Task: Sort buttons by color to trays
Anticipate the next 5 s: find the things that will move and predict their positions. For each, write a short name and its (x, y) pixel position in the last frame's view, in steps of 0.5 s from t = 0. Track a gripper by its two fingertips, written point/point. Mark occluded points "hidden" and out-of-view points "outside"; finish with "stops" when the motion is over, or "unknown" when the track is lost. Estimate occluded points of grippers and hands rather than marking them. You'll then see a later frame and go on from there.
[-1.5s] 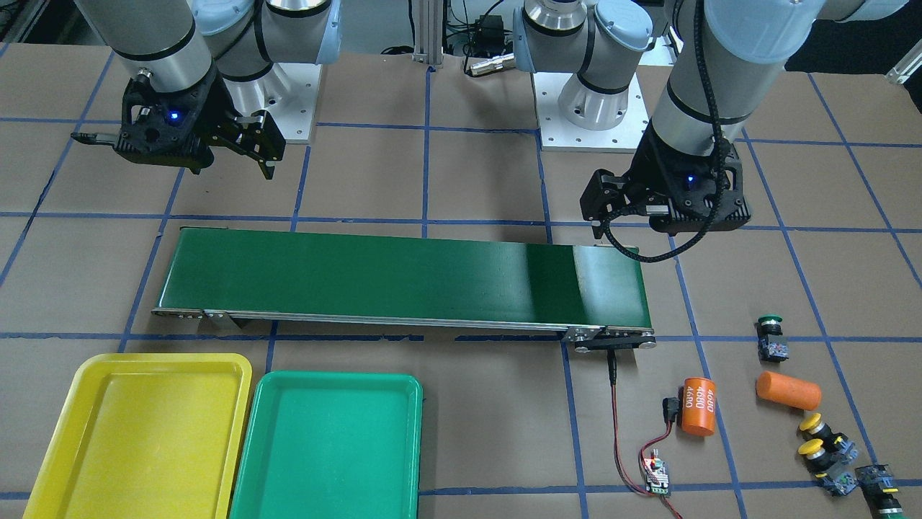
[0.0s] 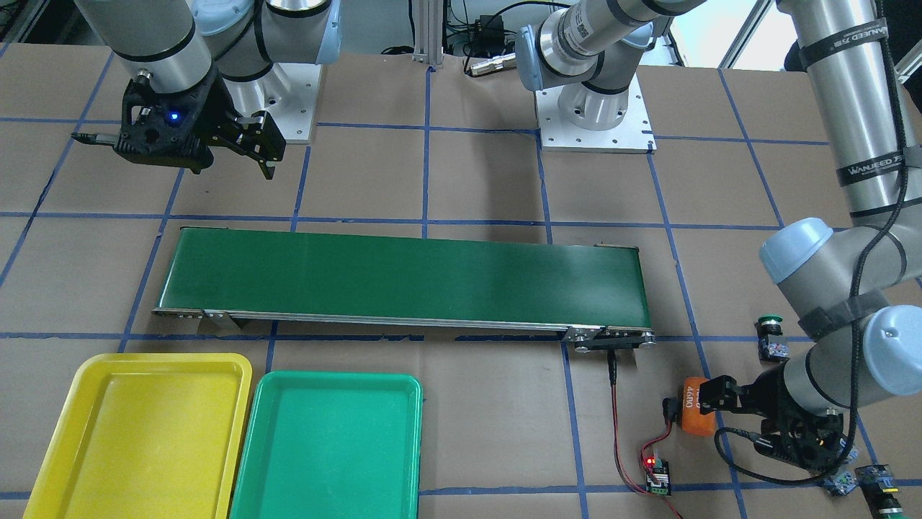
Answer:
orange cylinder with white lettering: (697, 407) (697, 407) (697, 407) (697, 408) (696, 388) (694, 366) (678, 335) (604, 268) (586, 272) (569, 275) (560, 274)
robot's left gripper: (759, 427)/(703, 409) (730, 437)/(675, 417) (724, 430)/(671, 410) (717, 420)/(667, 402) (726, 410)/(679, 395) (717, 394)/(691, 384) (695, 335)/(671, 314) (621, 272)/(607, 247) (588, 270)/(575, 246) (612, 282)/(583, 240) (748, 323)/(701, 282)

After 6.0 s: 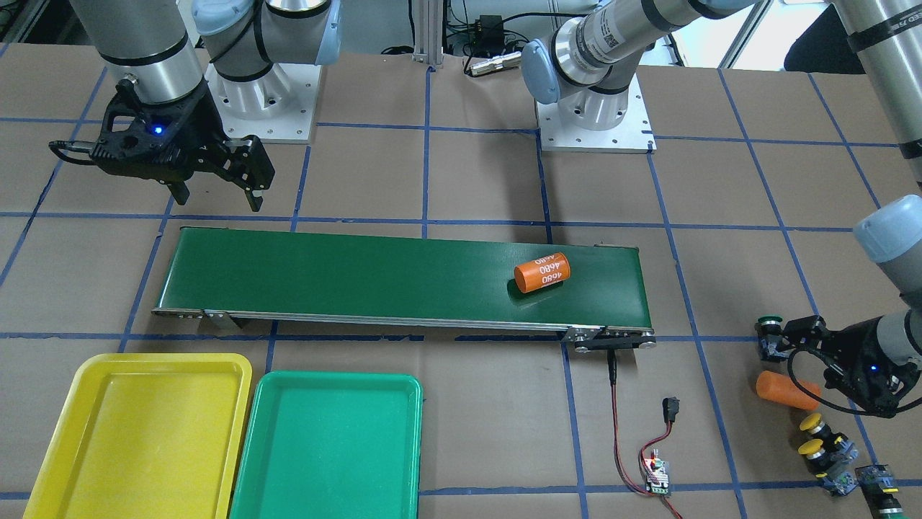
orange cylinder with white lettering: (542, 272) (534, 275) (524, 275) (515, 274) (504, 274) (494, 273) (485, 273) (475, 272) (466, 272) (457, 272) (448, 272)
plain orange cylinder: (788, 389) (788, 389) (788, 389) (788, 389) (788, 389) (788, 389) (788, 389) (788, 389) (788, 389) (788, 389) (768, 372)
green push button: (772, 339) (772, 339) (760, 322) (745, 302) (639, 273) (602, 271) (578, 274) (559, 275) (550, 275) (542, 274) (533, 274)
robot's left gripper: (824, 382)/(778, 348) (801, 360)/(755, 343) (779, 348)/(755, 339) (748, 313)/(729, 309) (639, 275)/(619, 272) (594, 280)/(567, 274) (662, 295)/(611, 283) (792, 359)/(741, 323) (812, 403)/(777, 355) (792, 405)/(767, 364) (779, 395)/(763, 369)
robot's right gripper: (257, 207)/(190, 201) (266, 194)/(202, 187) stops

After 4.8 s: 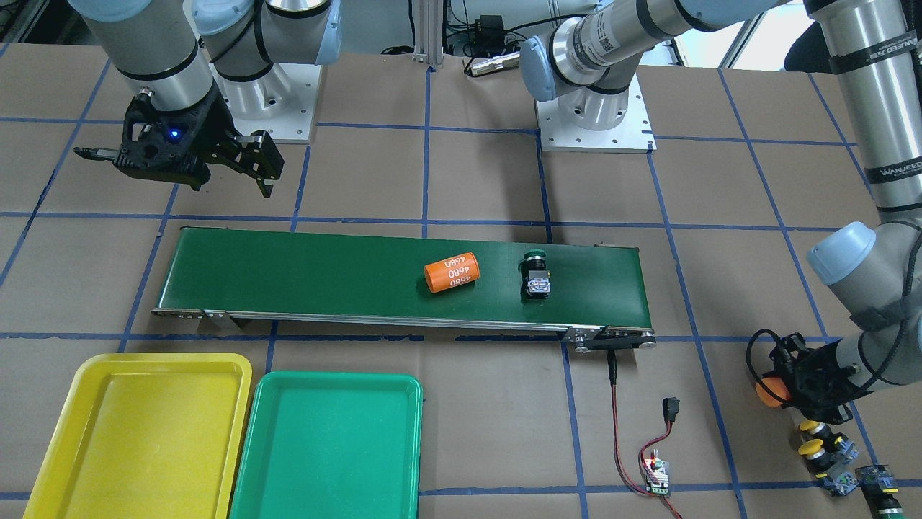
orange cylinder with white lettering: (451, 272) (441, 272) (432, 271) (422, 271) (413, 270) (404, 270) (394, 270) (384, 269) (373, 268) (364, 268) (354, 268)
plain orange cylinder: (788, 389) (723, 332) (666, 290) (623, 279) (604, 274) (595, 272) (585, 272) (575, 272) (565, 272) (556, 272) (546, 273)
green push button: (536, 274) (526, 274) (517, 274) (507, 274) (498, 273) (489, 272) (480, 272) (470, 272) (460, 271) (451, 271) (441, 270)
yellow push button: (825, 435) (825, 435) (825, 435) (825, 435) (825, 435) (825, 435) (825, 435) (825, 435) (825, 435) (833, 433) (771, 374)
robot's left gripper: (785, 404)/(766, 373) (743, 353)/(729, 327) (648, 295)/(640, 269) (610, 287)/(601, 261) (671, 301)/(642, 255) (822, 349)/(764, 316) (864, 404)/(809, 400) (859, 415)/(809, 418) (849, 422)/(803, 427) (840, 428)/(816, 430) (810, 390)/(794, 391)
robot's right gripper: (267, 193)/(203, 186) (267, 193)/(203, 186) (268, 194)/(204, 187) (268, 197)/(204, 189) (270, 203)/(207, 196) (273, 208)/(211, 202) stops

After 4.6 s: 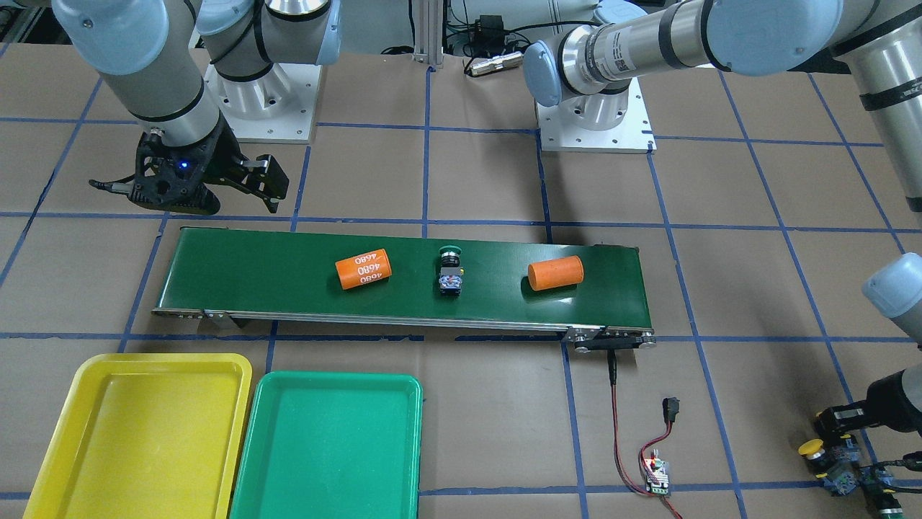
orange cylinder with white lettering: (363, 268) (353, 268) (342, 268) (332, 267) (322, 267) (312, 266) (302, 265) (292, 265) (281, 265) (271, 265) (260, 265)
plain orange cylinder: (555, 272) (545, 273) (535, 274) (526, 274) (517, 274) (507, 274) (498, 272) (489, 272) (479, 272) (468, 272) (458, 272)
green push button: (449, 271) (439, 270) (429, 270) (420, 270) (410, 269) (400, 268) (390, 268) (381, 268) (371, 267) (360, 267) (350, 267)
yellow push button: (834, 432) (761, 364) (686, 298) (588, 269) (572, 268) (561, 268) (551, 268) (542, 268) (533, 268) (523, 268) (513, 268)
yellow push button: (827, 466) (827, 466) (827, 466) (827, 466) (827, 466) (827, 466) (827, 466) (827, 466) (812, 451) (752, 392) (657, 307)
robot's left gripper: (838, 427)/(817, 429) (799, 378)/(784, 380) (682, 295)/(666, 297) (597, 263)/(577, 263) (639, 270)/(589, 271) (789, 383)/(733, 386) (857, 453)/(807, 463) (846, 457)/(799, 467) (827, 456)/(797, 463) (751, 388)/(734, 390) (643, 285)/(626, 284)
robot's right gripper: (273, 208)/(211, 202) (273, 207)/(211, 202) (272, 209)/(210, 203) (275, 209)/(213, 204) (273, 211)/(211, 204) (270, 215)/(208, 208) (270, 216)/(208, 209) (270, 216)/(208, 209) (271, 217)/(209, 208) (274, 223)/(215, 213) (283, 248)/(223, 239)

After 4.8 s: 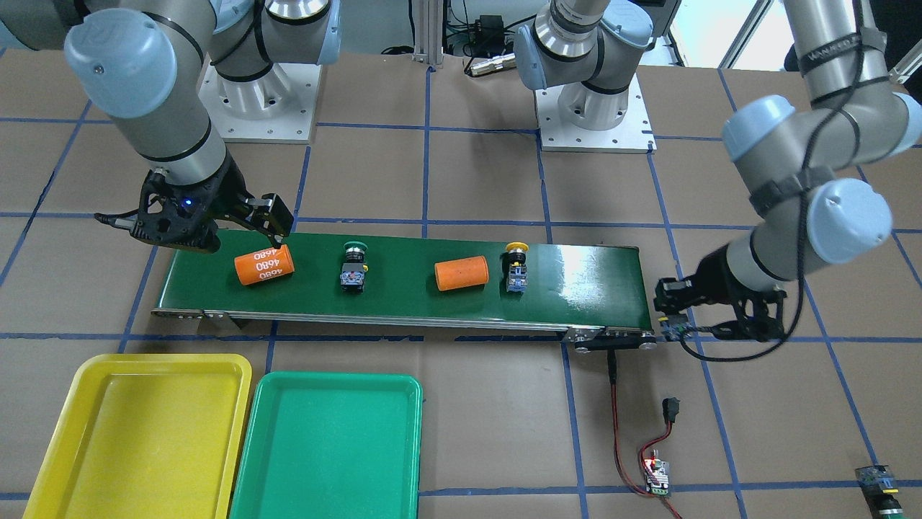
orange cylinder with white lettering: (264, 265) (251, 265) (239, 264) (228, 264) (217, 264) (206, 264) (194, 263) hidden hidden hidden hidden
plain orange cylinder: (461, 272) (451, 272) (440, 271) (430, 271) (419, 270) (409, 270) (399, 270) (388, 269) (377, 269) (366, 268) (356, 268)
green push button: (353, 267) (343, 267) (332, 267) (321, 267) (311, 268) (300, 269) (280, 295) (274, 332) (278, 369) (282, 406) (285, 413)
yellow push button: (516, 268) (505, 268) (495, 267) (485, 266) (475, 266) (465, 265) (456, 265) (445, 265) (435, 264) (424, 264) (414, 263)
yellow push button: (671, 313) (626, 295) (582, 276) (565, 272) (555, 272) (546, 271) (535, 271) (525, 271) (515, 270) (504, 270) (494, 269)
green push button: (880, 492) (880, 492) (880, 492) (880, 492) (880, 492) (880, 492) (872, 486) (807, 437) (710, 364) (614, 291) (590, 282)
robot's left gripper: (675, 310)/(658, 310) (594, 257)/(577, 256) (606, 268)/(577, 266) (781, 312)/(728, 318) (892, 425)/(840, 436) (911, 461)/(864, 471) (874, 468)/(857, 472) (785, 407)/(767, 410) (669, 306)/(650, 308) (609, 268)/(591, 269) (599, 261)/(570, 261)
robot's right gripper: (278, 241)/(218, 232) (307, 253)/(247, 247) (332, 258)/(276, 255) (338, 263)/(284, 260) (333, 271)/(292, 268) (318, 276)/(295, 274) (296, 295)/(270, 293) (291, 376)/(263, 374) (298, 414)/(271, 413) (299, 415)/(273, 413) (304, 414)/(247, 410)

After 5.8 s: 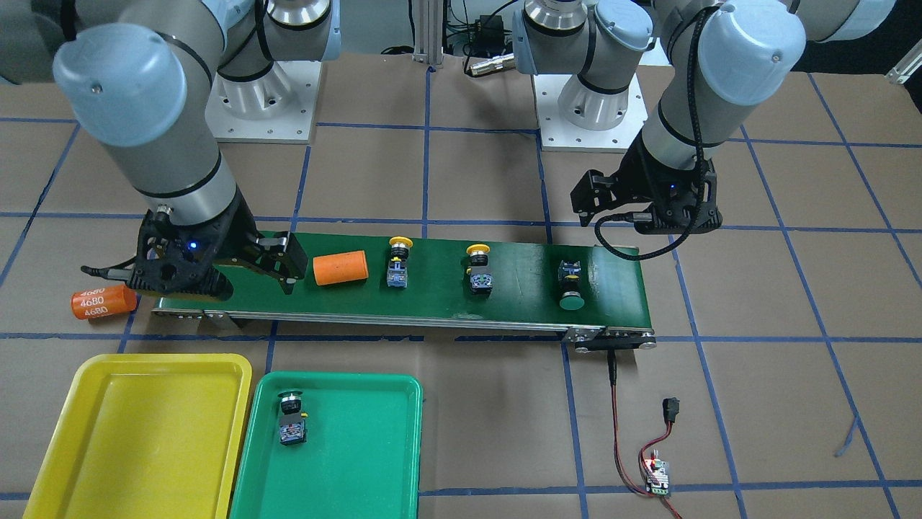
plain orange cylinder: (340, 267) (330, 267) (319, 267) (308, 267) (298, 267) (289, 266) (278, 265) (266, 265) (256, 264) (246, 263) (239, 262)
yellow push button: (399, 262) (388, 262) (377, 261) (366, 260) (357, 259) (348, 259) (340, 259) (333, 258) (307, 273) (226, 335) (170, 378)
yellow push button: (478, 268) (468, 268) (458, 268) (448, 267) (438, 267) (428, 267) (418, 266) (408, 266) (398, 265) (388, 264) (382, 264)
green push button: (571, 284) (559, 283) (548, 283) (538, 283) (528, 282) (519, 281) (509, 281) (499, 281) (489, 281) (479, 280) (473, 280)
robot's left gripper: (643, 220)/(584, 221) (671, 208)/(608, 211) (681, 206)/(616, 213) (655, 193)/(594, 199) (669, 198)/(608, 207) stops
robot's right gripper: (289, 292)/(219, 286) (288, 263)/(219, 258) (293, 264)/(225, 258) (300, 269)/(234, 264) (327, 275)/(267, 271) (347, 280)/(297, 276) (349, 281)/(303, 276) (340, 281)/(310, 278) (325, 284)/(306, 282) (250, 344)/(228, 340) (132, 419)/(108, 416)

